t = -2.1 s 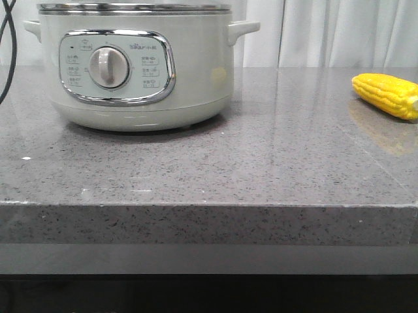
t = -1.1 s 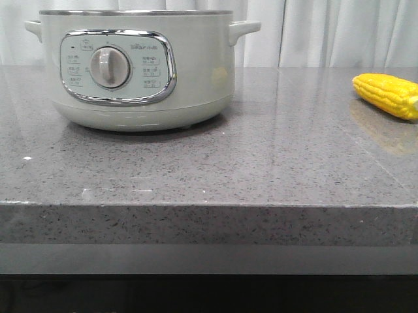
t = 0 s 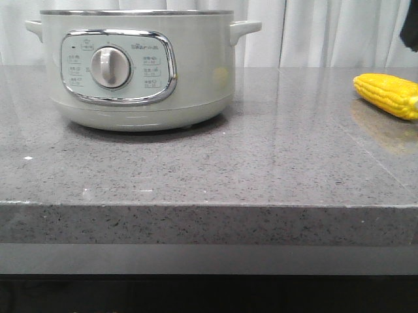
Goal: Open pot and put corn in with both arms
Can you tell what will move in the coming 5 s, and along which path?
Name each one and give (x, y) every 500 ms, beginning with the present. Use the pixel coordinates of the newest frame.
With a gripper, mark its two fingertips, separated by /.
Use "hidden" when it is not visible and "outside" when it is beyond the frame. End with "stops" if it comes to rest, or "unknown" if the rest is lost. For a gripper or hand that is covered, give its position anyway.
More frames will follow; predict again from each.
yellow corn cob: (389, 96) (390, 96) (390, 95) (391, 75) (400, 1) hidden (168, 0) hidden hidden hidden hidden
robot's right gripper: (417, 32)/outside (382, 68)/outside (375, 97)/(415, 93) (385, 83)/(415, 80) outside outside outside (154, 21)/(180, 20) outside outside outside

